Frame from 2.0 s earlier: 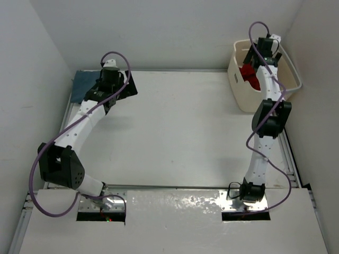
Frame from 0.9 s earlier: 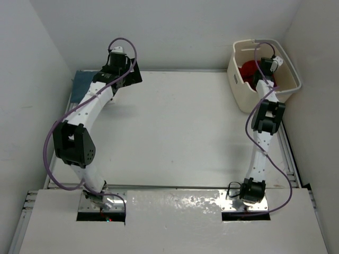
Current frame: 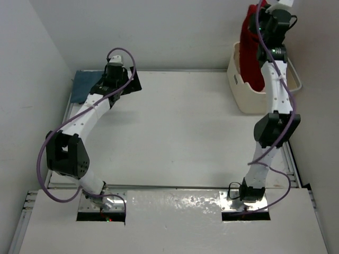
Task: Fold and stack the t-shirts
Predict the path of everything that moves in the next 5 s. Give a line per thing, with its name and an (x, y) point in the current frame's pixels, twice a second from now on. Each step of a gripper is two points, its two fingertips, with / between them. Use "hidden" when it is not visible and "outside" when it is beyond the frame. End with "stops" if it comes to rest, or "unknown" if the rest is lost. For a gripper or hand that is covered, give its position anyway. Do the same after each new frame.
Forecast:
red t-shirt: (253, 52) (191, 78) (172, 130) (173, 132) (173, 132) (173, 117) (172, 90) (177, 99) (187, 123) (186, 128) (183, 128)
robot's left gripper: (121, 89)/(139, 84) (108, 95)/(127, 88) (106, 108)/(123, 99) (123, 146)/(137, 138) (141, 139)/(141, 138) (139, 126)/(140, 126) (116, 78)/(117, 78) (58, 70)/(59, 71) (126, 104)/(127, 103) (122, 118)/(137, 109) (108, 119)/(123, 106)
robot's right gripper: (251, 15)/(252, 15) (189, 30)/(190, 29) (204, 90)/(218, 90) (201, 113)/(217, 108) (188, 107)/(201, 100) (191, 102)/(191, 102) (224, 60)/(225, 59) (270, 48)/(271, 47) (218, 47)/(219, 47) (184, 103)/(198, 94) (170, 167)/(175, 149)

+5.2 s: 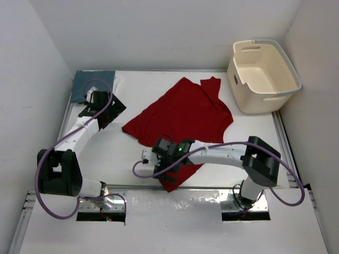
red t-shirt: (183, 128) (183, 128) (182, 130) (183, 123) (188, 116) (188, 116) (191, 109) (182, 102) (171, 112) (186, 141) (182, 157)
robot's left gripper: (109, 121)/(123, 108) (109, 127)/(122, 114) (109, 127)/(123, 114) (120, 138)/(135, 128) (132, 144)/(148, 137) (132, 142)/(142, 139) (129, 127)/(130, 126) (108, 77)/(109, 77) (58, 79)/(59, 79) (115, 62)/(116, 62) (124, 106)/(139, 99)
robot's right gripper: (169, 179)/(172, 159) (169, 184)/(171, 172) (171, 167)/(171, 166) (196, 105)/(197, 105) (205, 94)/(205, 94) (205, 96)/(205, 96) (212, 91)/(213, 91) (253, 69)/(254, 69) (303, 67)/(305, 67) (272, 54)/(273, 54) (206, 96)/(221, 87)

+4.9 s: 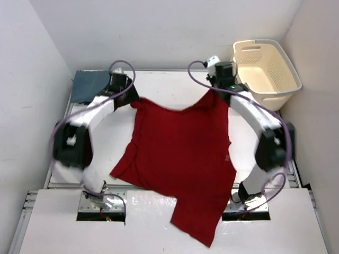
red t-shirt: (182, 157) (181, 155) (181, 155) (181, 154) (181, 154) (181, 153) (181, 152) (180, 149) stops
robot's left gripper: (128, 101)/(138, 97) (130, 92)/(146, 87) (146, 121)/(162, 117) (143, 124)/(159, 120) (143, 124)/(159, 120) (141, 125)/(157, 121) (141, 125)/(157, 121) (141, 125)/(157, 121) (138, 124)/(155, 120) (129, 122)/(146, 118) (117, 123)/(135, 120)
robot's right gripper: (217, 86)/(222, 83) (202, 98)/(219, 91) (197, 119)/(213, 115) (188, 108)/(204, 107) (178, 78)/(192, 78) (196, 107)/(213, 106) (188, 108)/(203, 108) (180, 93)/(194, 95) (181, 90)/(196, 89) (196, 131)/(212, 127) (199, 144)/(215, 139)

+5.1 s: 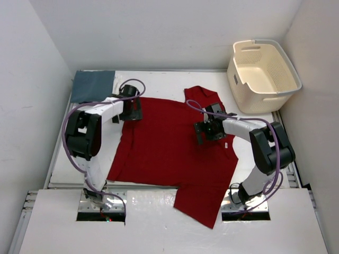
red t-shirt: (181, 148) (185, 146) (180, 145) (180, 145) (180, 145) (181, 136) (181, 128) (182, 119) stops
robot's left gripper: (119, 122)/(137, 120) (114, 129)/(132, 128) (87, 133)/(104, 127) (99, 110)/(117, 104) (123, 119)/(140, 115) (125, 112)/(141, 109) (124, 105)/(140, 102) (128, 123)/(146, 122) (123, 146)/(141, 145) (123, 147)/(133, 147) (123, 152)/(124, 151)
robot's right gripper: (199, 143)/(215, 139) (208, 137)/(225, 135) (212, 136)/(229, 134) (212, 131)/(229, 129) (210, 127)/(227, 125) (208, 111)/(224, 110) (209, 104)/(225, 102) (212, 111)/(230, 108) (215, 125)/(234, 124) (218, 131)/(237, 131) (215, 150)/(234, 148)

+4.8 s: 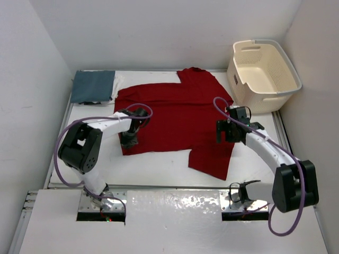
red t-shirt: (182, 119) (181, 120) (181, 120) (180, 121) (179, 123) (178, 124) (178, 119) (177, 114) (177, 111) stops
robot's left gripper: (125, 149)/(126, 149) (121, 151)/(122, 151) (121, 152)/(121, 152) (116, 152)/(117, 152) (114, 155)/(115, 155) (111, 157)/(112, 157) (113, 143)/(113, 142) (111, 127)/(112, 126) (109, 120)/(110, 120) (112, 117)/(113, 116) (103, 116)/(115, 103)
robot's right gripper: (218, 140)/(237, 139) (214, 168)/(233, 166) (217, 180)/(225, 180) (216, 178)/(216, 178) (219, 190)/(220, 190) (218, 183)/(219, 183) (212, 143)/(212, 143) (216, 109)/(216, 109) (222, 98)/(223, 98) (220, 91)/(221, 91) (211, 87)/(227, 85)

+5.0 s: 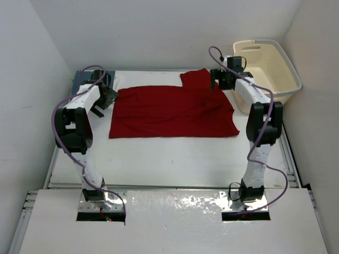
robot's left gripper: (103, 116)/(114, 102) (119, 125)/(132, 114) (121, 128)/(134, 118) stops
robot's right gripper: (211, 89)/(227, 87) (194, 100)/(210, 95) (192, 104)/(206, 102) (190, 102)/(203, 98) (194, 100)/(200, 99) (195, 101)/(198, 100) (196, 100)/(197, 100) (195, 97)/(196, 97) (187, 94)/(188, 94) (182, 98)/(198, 95) (209, 124)/(226, 126)

